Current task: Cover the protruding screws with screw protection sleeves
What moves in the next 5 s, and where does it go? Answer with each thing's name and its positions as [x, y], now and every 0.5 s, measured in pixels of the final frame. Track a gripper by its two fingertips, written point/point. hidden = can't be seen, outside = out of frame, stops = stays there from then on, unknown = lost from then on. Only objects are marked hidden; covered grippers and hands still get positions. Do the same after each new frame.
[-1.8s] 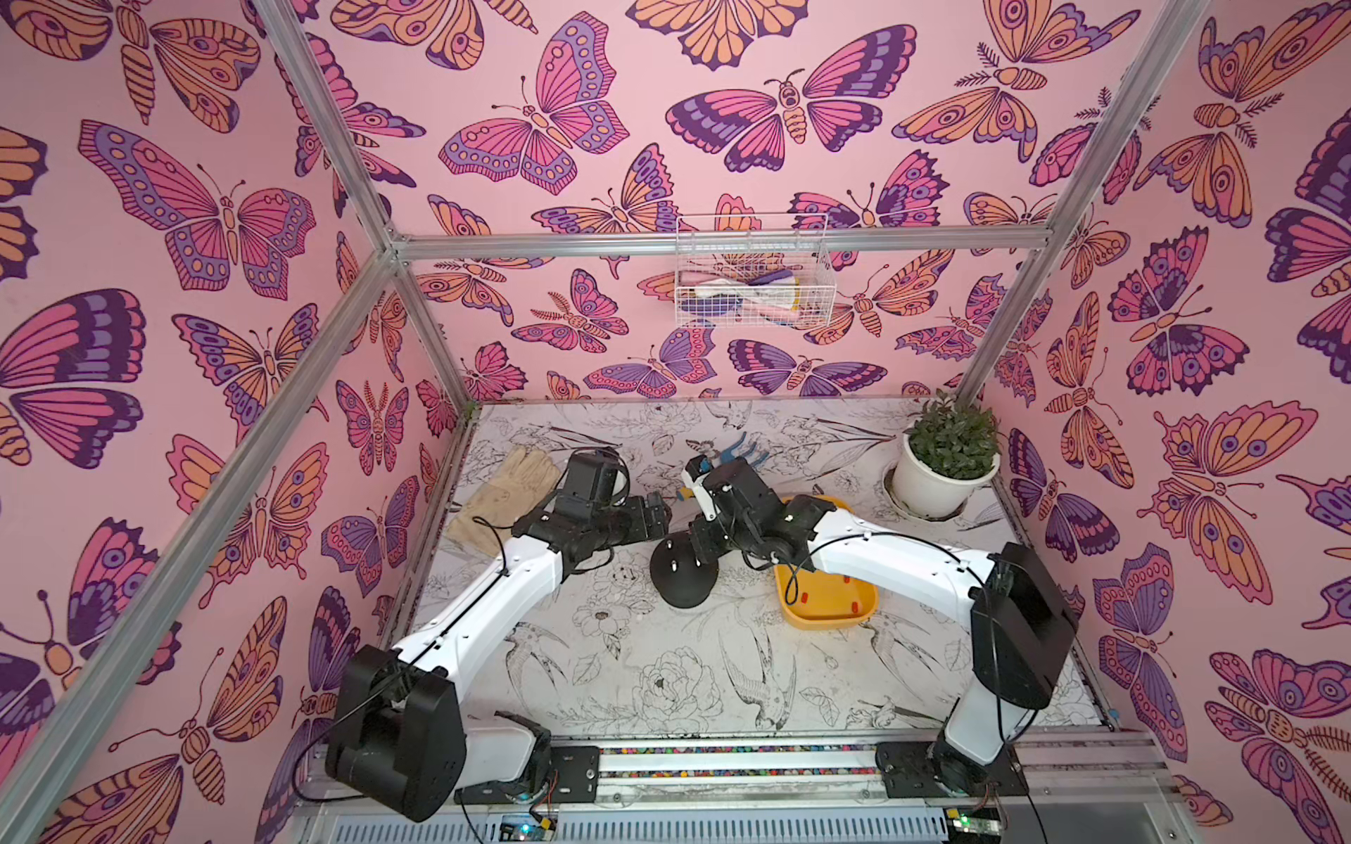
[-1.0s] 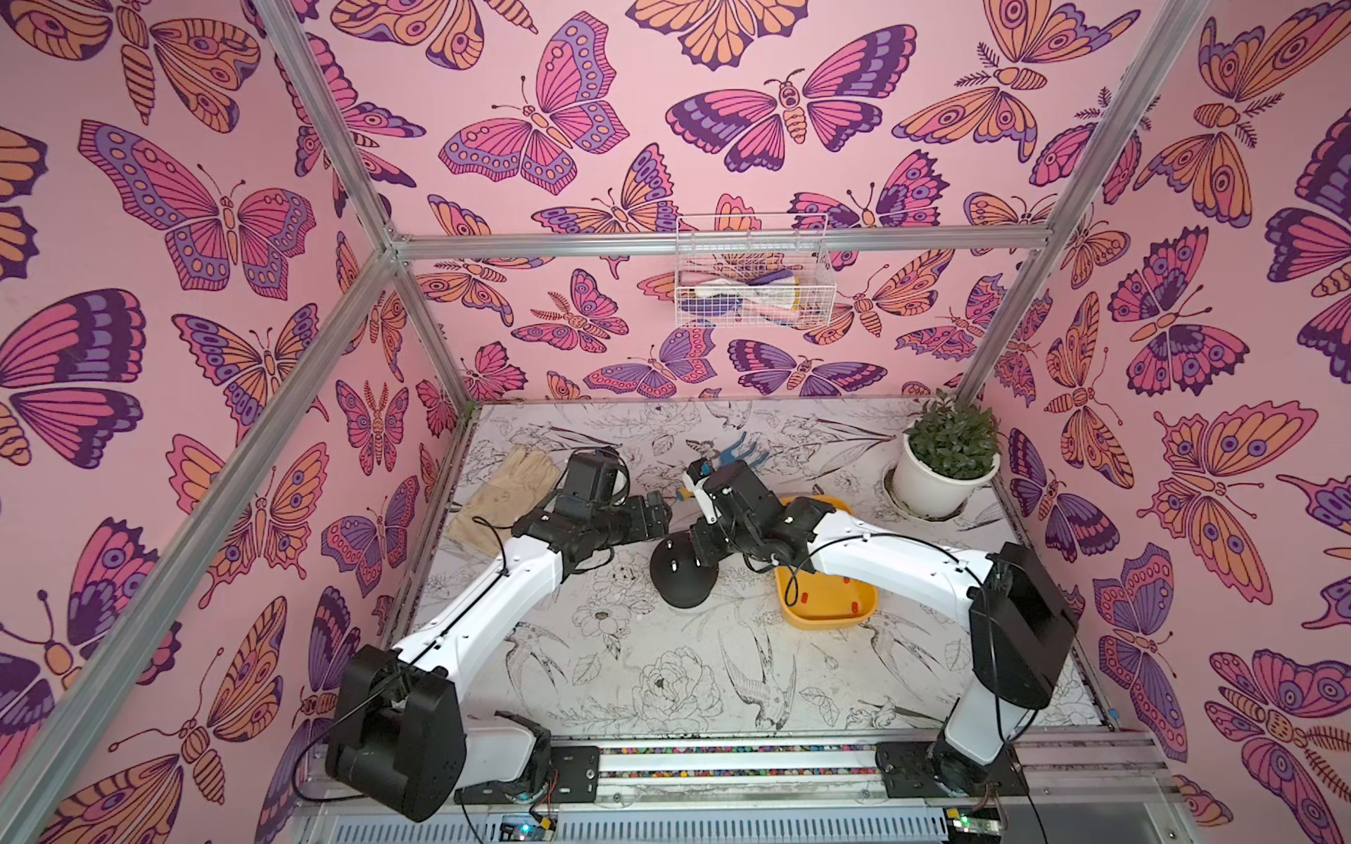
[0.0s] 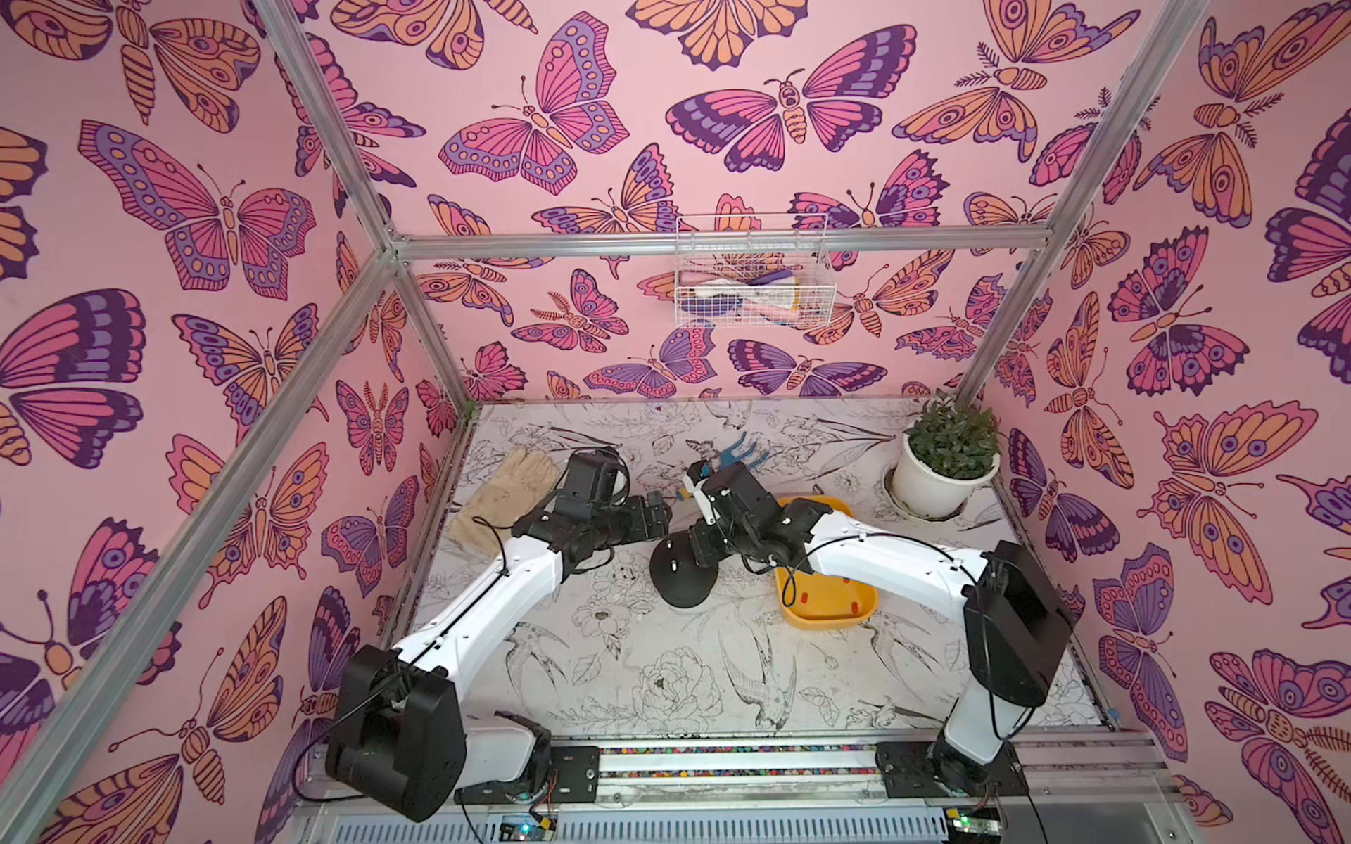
robot's right gripper: [692, 536]/[693, 535] [691, 534]/[691, 534] [693, 535]/[693, 535] [705, 526]/[705, 525] [766, 496]/[768, 495] [808, 497]/[814, 496] [803, 520]/[812, 518] [802, 522]/[815, 519] stops

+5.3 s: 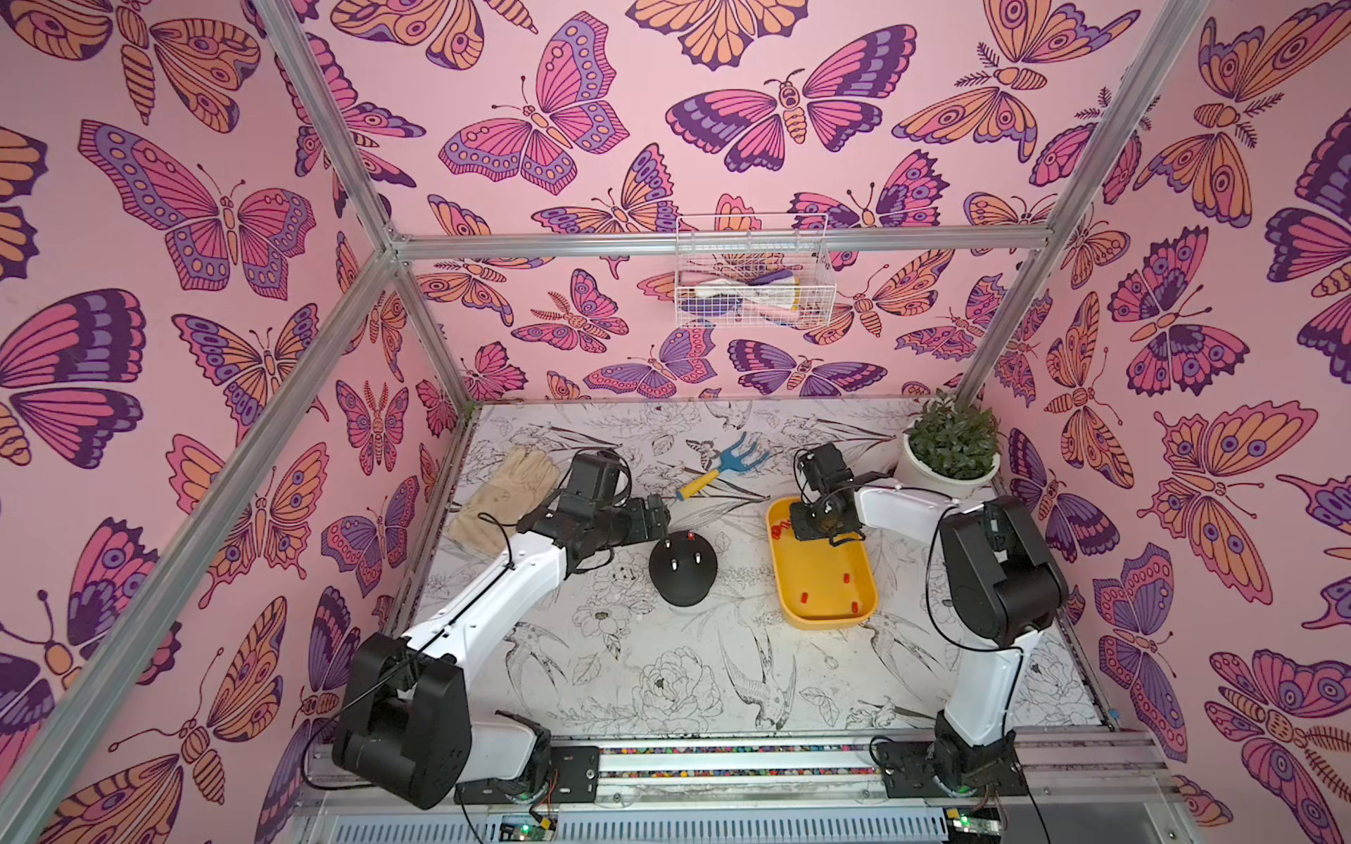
robot's right gripper: [800, 528]/[807, 527] [803, 527]/[804, 527] [807, 535]/[808, 535] [812, 540]/[812, 540] [823, 557]/[824, 557] [820, 574]/[820, 574] stops

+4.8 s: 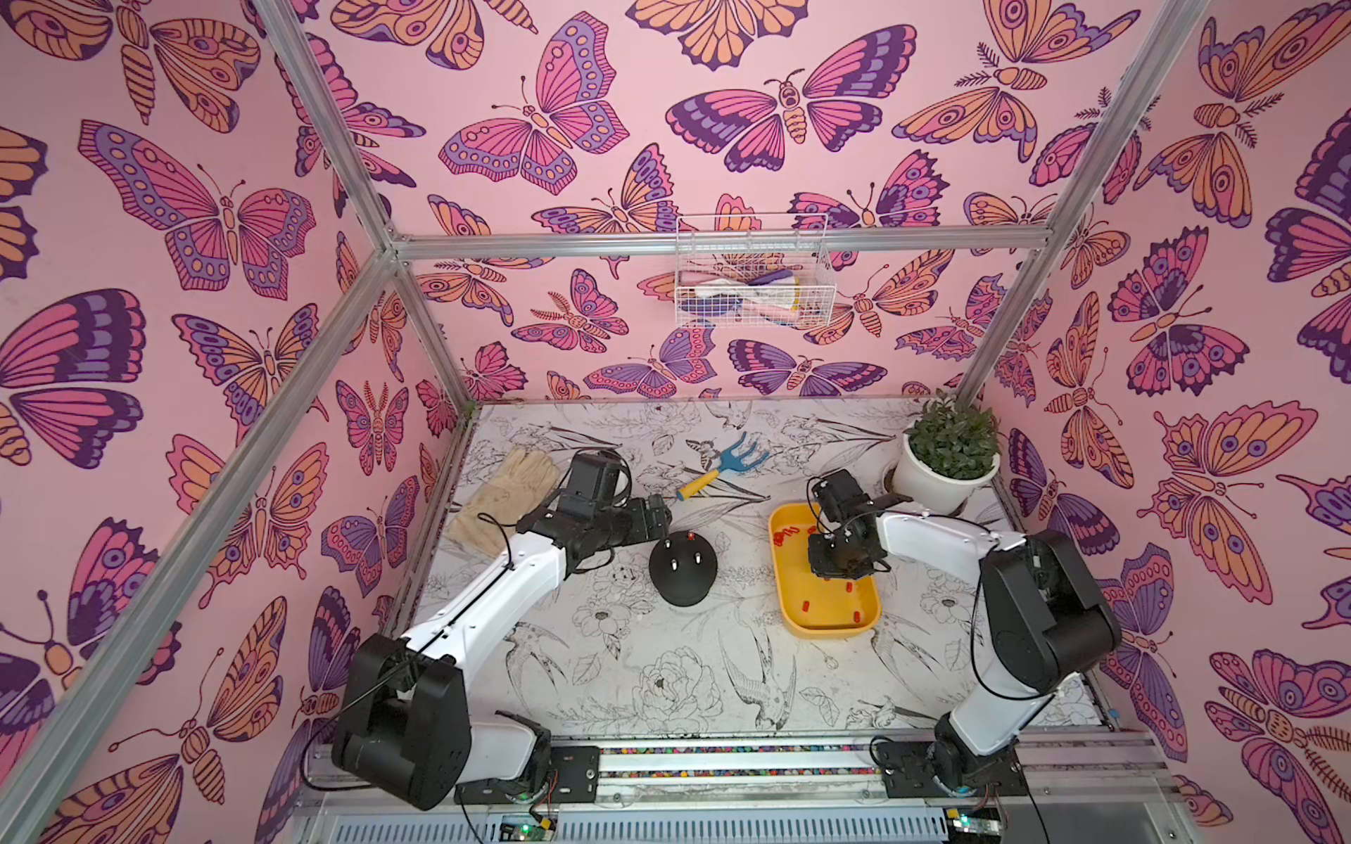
robot's left gripper: [623, 526]/[670, 516] [623, 526]/[670, 516] [623, 526]/[670, 516] [623, 526]/[670, 516] [623, 526]/[670, 516] [623, 526]/[670, 516] [627, 526]/[674, 517] [673, 505]/[727, 513] [741, 527]/[793, 545] [771, 509]/[821, 523] [783, 504]/[831, 516]
robot's right gripper: [818, 571]/[828, 571] [819, 571]/[827, 571] [820, 572]/[827, 572] [820, 573]/[826, 573] [819, 571]/[826, 571] [820, 571]/[824, 571] [823, 564]/[826, 564] [825, 535]/[829, 535] [832, 508]/[835, 509] [830, 489]/[833, 490] [829, 484]/[831, 485]

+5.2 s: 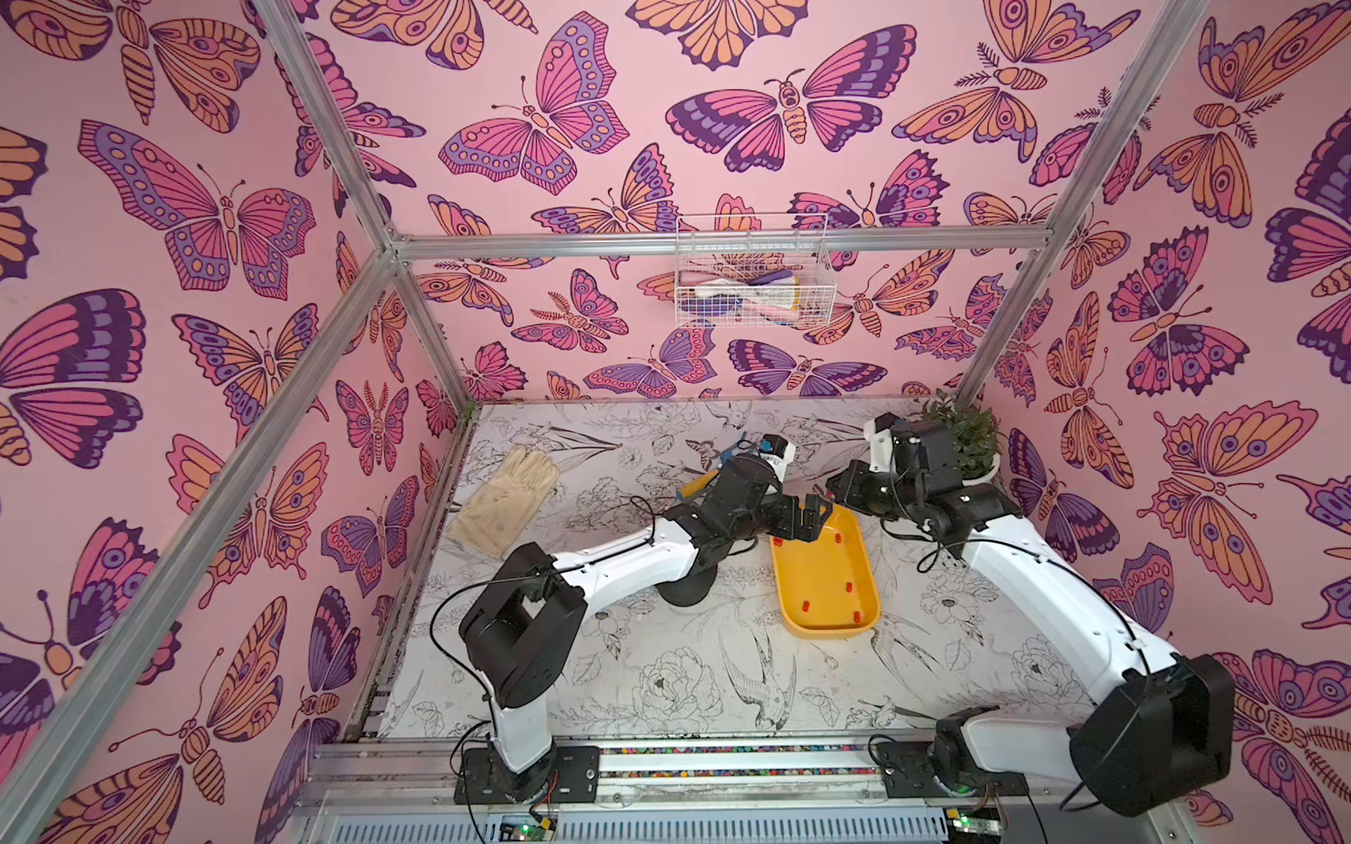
robot's left gripper: [785, 498]/[833, 509] [789, 491]/[836, 500] [788, 489]/[834, 497] [786, 488]/[832, 497] [785, 488]/[831, 496] [785, 488]/[831, 496] [784, 488]/[830, 495] [783, 488]/[829, 494] [782, 487]/[828, 494] [778, 498]/[823, 504] [757, 494]/[804, 500]

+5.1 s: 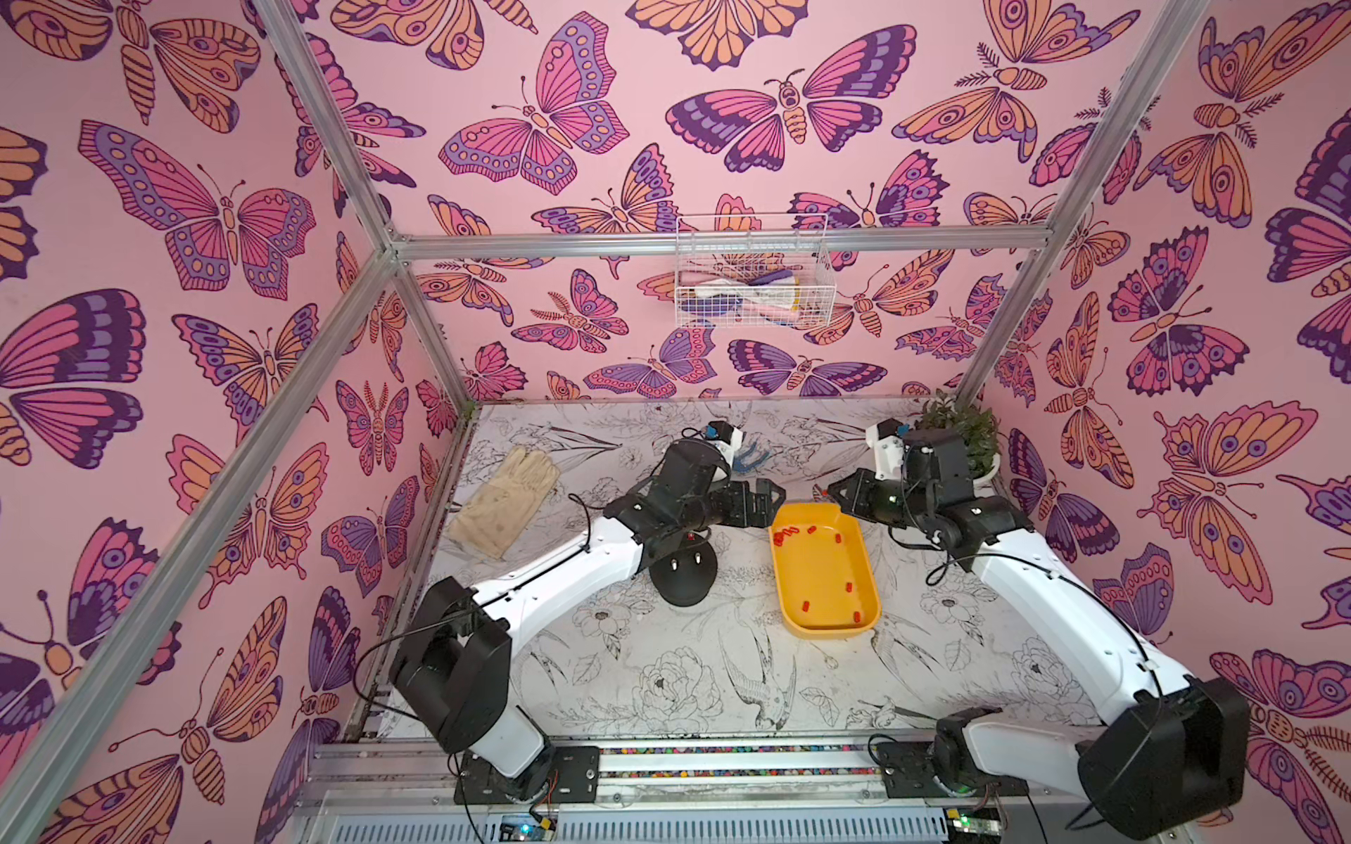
robot's left gripper: [737, 491]/[786, 495] [628, 498]/[678, 489] [608, 528]/[660, 518] stops
robot's right gripper: [829, 489]/[831, 490] [800, 491]/[803, 491] [749, 513]/[752, 512] [725, 526]/[728, 525] [711, 536]/[714, 535] [706, 545]/[709, 544] [704, 549]/[707, 548] stops

